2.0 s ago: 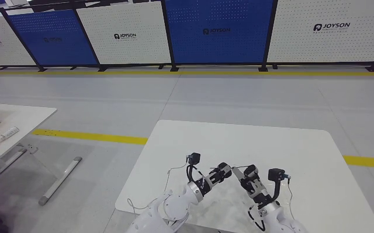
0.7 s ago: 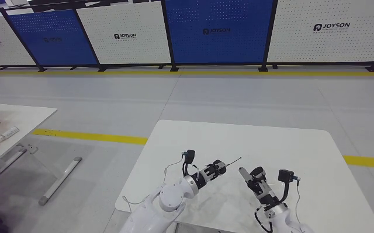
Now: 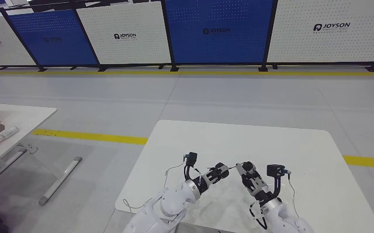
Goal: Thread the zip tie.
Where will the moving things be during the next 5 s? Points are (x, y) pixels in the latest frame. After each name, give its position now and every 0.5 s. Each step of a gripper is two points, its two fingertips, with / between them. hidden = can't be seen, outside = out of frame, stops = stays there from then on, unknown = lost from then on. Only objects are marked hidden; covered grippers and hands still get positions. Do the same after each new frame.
robot's right gripper: (235, 164)/(244, 164) (233, 165)/(240, 165) (235, 166)/(235, 166) (233, 166)/(234, 166) (231, 166)/(242, 165) (237, 165)/(237, 165) (238, 164)/(238, 164) (240, 164)/(240, 164) stops

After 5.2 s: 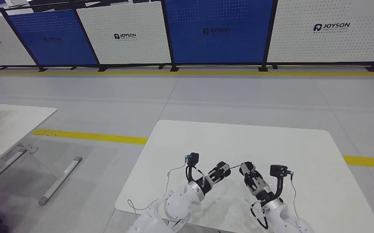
black zip tie: (233, 167) (233, 167) (232, 166) (231, 164) (231, 163) (230, 162) (226, 157) (227, 157) (230, 163) (232, 164) (235, 168)
robot's left gripper: (229, 164)/(229, 164) (229, 164)/(230, 164) (230, 164)/(230, 164) (229, 162)/(229, 162) (228, 159)/(228, 159) (228, 159)/(228, 159) (222, 155)/(222, 155) (223, 156)/(223, 156) (227, 162)/(227, 162) (229, 165)/(229, 164) (229, 167)/(229, 167)
robot's right gripper: (241, 163)/(241, 163) (242, 163)/(242, 163) (242, 163)/(242, 163) (236, 165)/(246, 165) (239, 168)/(257, 168) (239, 168)/(257, 168) (239, 168)/(258, 167) (241, 176)/(269, 170) (240, 182)/(268, 170) (240, 181)/(271, 169) (233, 181)/(263, 168)

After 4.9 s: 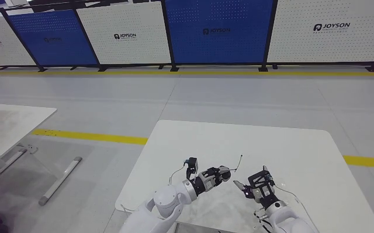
black zip tie: (234, 168) (238, 171) (238, 169) (238, 169) (238, 169) (238, 170) (240, 170) stops
robot's left gripper: (229, 167)/(229, 167) (234, 170)/(234, 170) (234, 167)/(234, 167) (234, 167)/(234, 167) (236, 170)/(236, 169) stops
robot's right gripper: (233, 182)/(264, 168) (232, 179)/(261, 167) (234, 176)/(259, 167) (234, 174)/(251, 166) (237, 171)/(247, 166) (240, 170)/(241, 170) (240, 172)/(243, 170) (238, 174)/(250, 168) (244, 172)/(244, 172) (241, 173)/(242, 172) (244, 172)/(245, 172)

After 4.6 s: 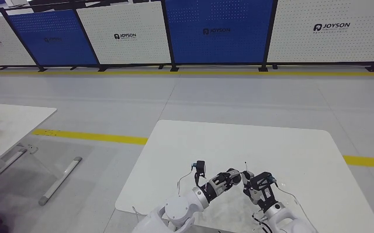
robot's right gripper: (241, 172)/(241, 172) (241, 174)/(248, 171) (240, 175)/(250, 170) (243, 173)/(246, 171) (244, 173)/(244, 173) (242, 173)/(242, 173) (240, 174)/(241, 174) (234, 177)/(250, 169) (233, 181)/(260, 168) (242, 172)/(244, 171) (242, 173)/(242, 173)

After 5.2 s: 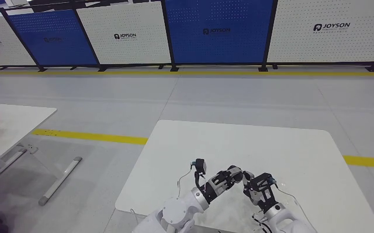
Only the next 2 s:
black zip tie: (240, 172) (238, 169) (236, 166) (234, 165) (232, 167)
robot's left gripper: (240, 166)/(240, 166) (238, 165)/(238, 165) (236, 162)/(236, 162) (229, 161)/(229, 161) (229, 164)/(229, 163)
robot's right gripper: (241, 173)/(242, 173) (244, 172)/(244, 172) (240, 177)/(257, 170) (262, 182)/(290, 175) (266, 187)/(298, 179)

